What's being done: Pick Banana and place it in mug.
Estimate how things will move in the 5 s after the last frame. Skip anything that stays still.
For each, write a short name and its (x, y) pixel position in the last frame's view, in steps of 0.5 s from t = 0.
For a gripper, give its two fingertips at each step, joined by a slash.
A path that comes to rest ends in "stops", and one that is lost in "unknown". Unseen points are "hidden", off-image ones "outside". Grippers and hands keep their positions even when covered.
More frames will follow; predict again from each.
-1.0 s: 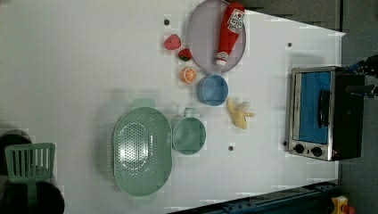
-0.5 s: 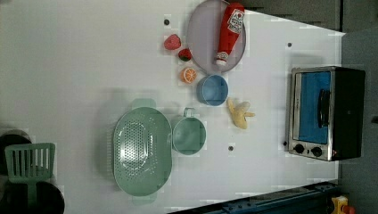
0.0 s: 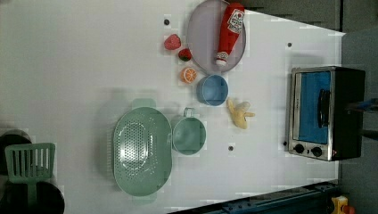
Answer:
yellow peeled toy banana: (239, 114) (239, 114) (239, 114) (239, 114) (240, 115) (257, 113) (282, 110) (307, 106) (290, 112) (248, 123) (216, 126)
black robot gripper: (346, 107)/(359, 132) (278, 107)/(296, 123) (254, 104)/(272, 116) (234, 107)/(253, 117) (228, 111)/(245, 119) (246, 109)/(262, 117) (271, 105)/(289, 113) (296, 101)/(316, 110) (278, 107)/(298, 116) (235, 117)/(254, 128) (204, 119)/(221, 130)

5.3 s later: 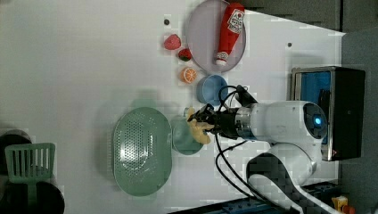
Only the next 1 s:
yellow peeled toy banana: (198, 127) (191, 132) (185, 135)
black robot gripper: (188, 120)/(203, 131) (196, 119)/(215, 134) (213, 115)/(234, 134)

